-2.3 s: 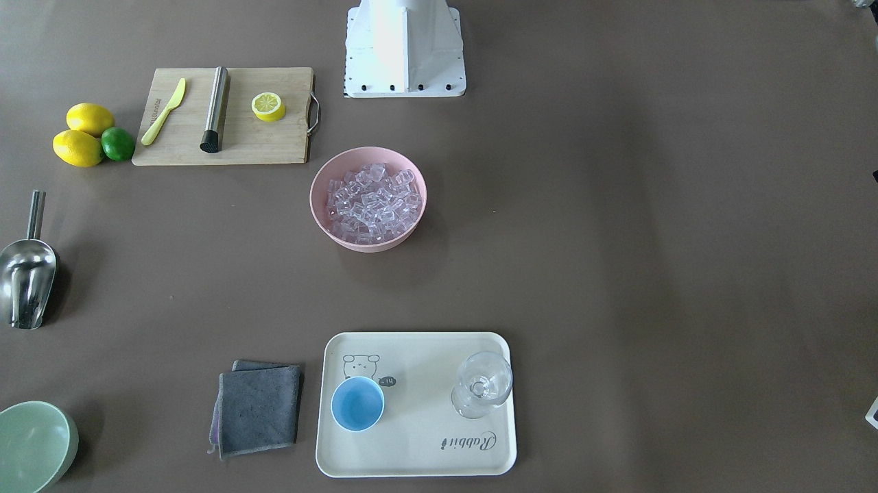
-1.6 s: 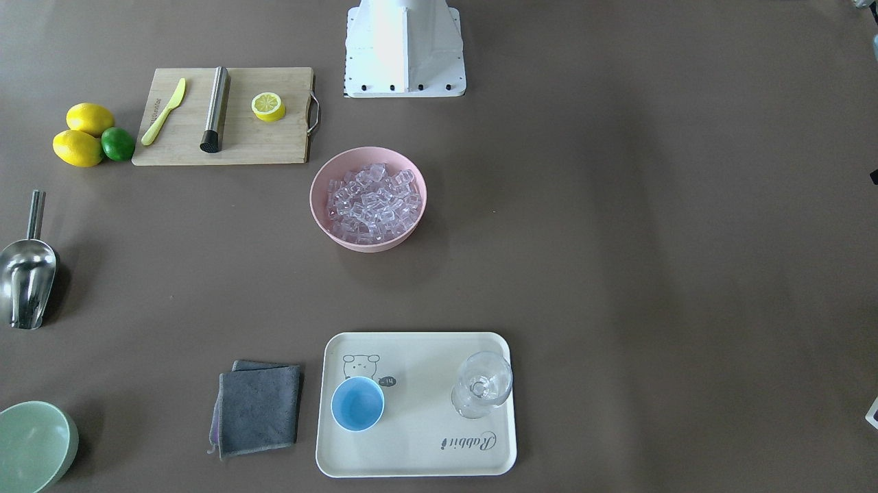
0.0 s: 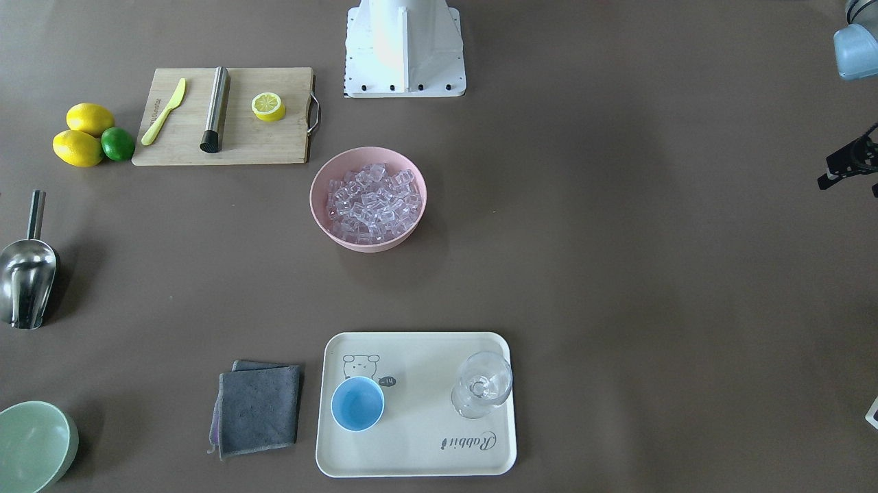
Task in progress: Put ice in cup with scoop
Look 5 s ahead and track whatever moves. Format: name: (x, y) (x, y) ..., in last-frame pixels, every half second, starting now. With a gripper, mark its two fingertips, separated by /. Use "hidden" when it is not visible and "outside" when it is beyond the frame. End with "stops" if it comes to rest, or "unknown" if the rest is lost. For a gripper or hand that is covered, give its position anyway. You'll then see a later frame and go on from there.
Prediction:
metal scoop: (27, 271) (27, 271) (27, 271) (27, 271) (27, 271) (26, 265) (43, 265) (74, 268) (134, 216) (189, 170) (205, 181)
robot's left gripper: (874, 193)/(823, 185) (789, 213)/(738, 192) (676, 221)/(635, 185) (626, 218)/(590, 178) (582, 219)/(550, 178) (538, 227)/(512, 185) (488, 246)/(470, 201) (453, 246)/(441, 202) (429, 238)/(424, 198) (419, 236)/(415, 197) (417, 238)/(412, 199)
robot's right gripper: outside (33, 205)/outside (53, 209)/(2, 216) (63, 211)/(15, 217) (57, 216)/(35, 219) (51, 213)/(40, 215) (51, 199)/(38, 201) (67, 219)/(54, 225) (104, 190)/(95, 200) (111, 151)/(106, 162) (126, 157)/(122, 169)

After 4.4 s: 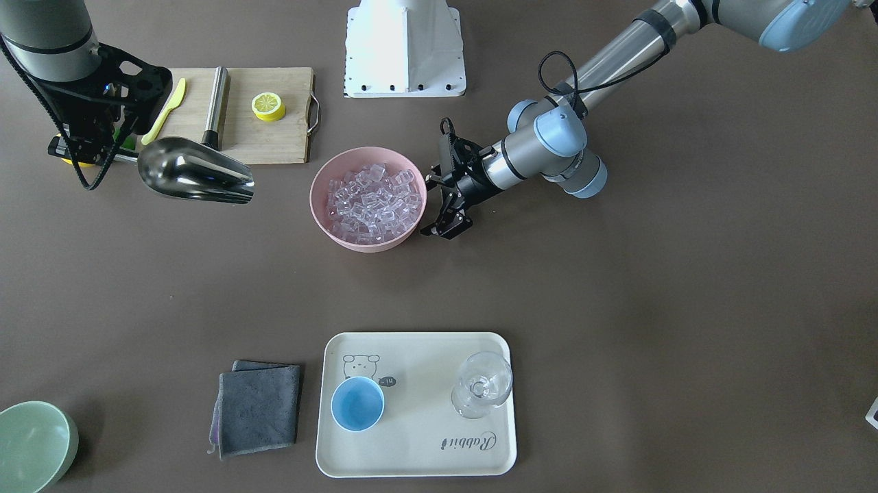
metal scoop: (187, 168) (203, 180) (231, 183) (268, 175) (281, 176) (294, 182) (310, 189) (327, 196) (334, 197) (340, 199) (346, 201)
robot's right gripper: (110, 153)/(104, 164) (123, 154)/(119, 166) (152, 168)/(149, 181) (196, 156)/(195, 168) (213, 157)/(212, 169) (225, 161)/(224, 173) (242, 167)/(241, 178) (262, 172)/(261, 184) (292, 170)/(290, 180) (287, 171)/(285, 180) (292, 183)/(289, 192)

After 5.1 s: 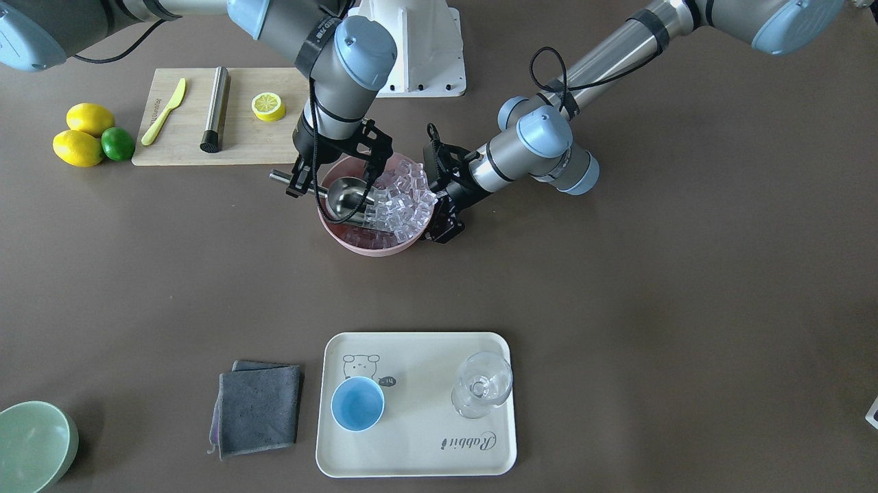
metal scoop: (347, 201) (342, 199) (337, 197) (329, 197) (318, 198) (297, 228) (274, 263) (251, 298) (269, 314) (289, 329) (309, 344)
clear ice cubes: (388, 210) (376, 207) (364, 205) (351, 204) (338, 204) (315, 234) (289, 271) (263, 308) (281, 325) (301, 342) (320, 359)
robot's left gripper: (414, 241)/(408, 201) (413, 241)/(408, 201) (413, 241)/(408, 201) (413, 240)/(407, 200) (415, 238)/(408, 198) (416, 237)/(410, 197) (441, 247)/(430, 206) (512, 237)/(491, 197) (619, 239)/(582, 202) (709, 236)/(662, 205) (825, 218)/(770, 200)
robot's right gripper: (295, 184)/(292, 193) (299, 189)/(294, 197) (288, 182)/(282, 189) (268, 178)/(261, 185) (263, 186)/(254, 194) (271, 177)/(260, 185) (243, 208)/(232, 216) (222, 243)/(210, 251) (245, 261)/(232, 268) (271, 273)/(258, 279) (282, 264)/(268, 270)

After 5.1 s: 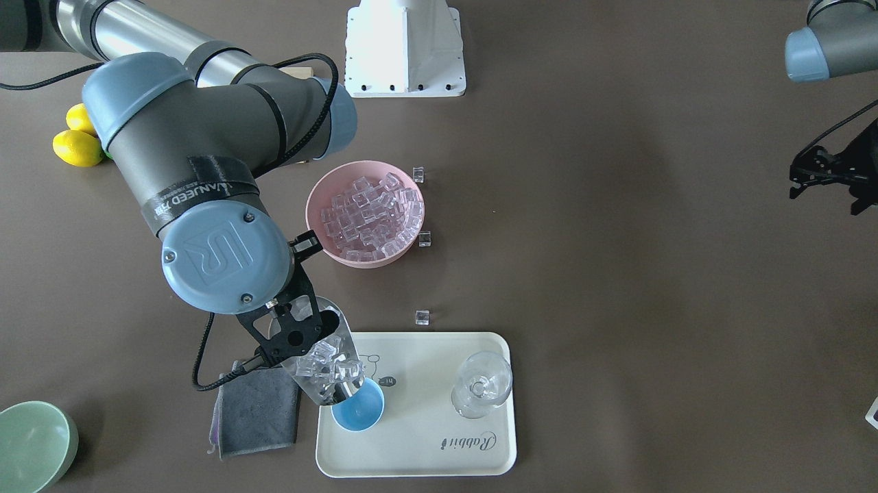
metal scoop: (313, 346) (315, 350) (318, 354) (319, 357) (318, 351) (260, 332) (159, 303) (58, 273) (5, 258) (13, 261) (21, 264)
clear ice cubes: (324, 362) (339, 380) (353, 399) (366, 415) stops
robot's left gripper: (849, 211)/(792, 196) outside outside stops
robot's right gripper: (282, 263)/(269, 270) (278, 272)/(265, 279) (284, 274)/(270, 281) (283, 272)/(269, 280) (283, 269)/(269, 276) (243, 252)/(228, 259) (123, 199)/(106, 205) (24, 186)/(7, 190) (6, 188)/outside (16, 206)/(3, 207) (46, 204)/(35, 205)

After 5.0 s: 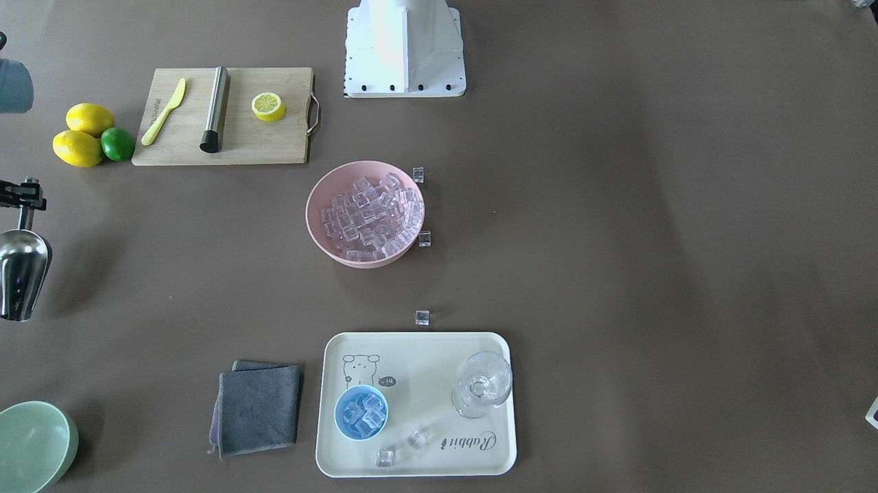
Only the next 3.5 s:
robot's right gripper: (45, 205)/(33, 205) (50, 204)/(37, 205) (62, 206)/(23, 206) (16, 226)/outside outside outside outside outside

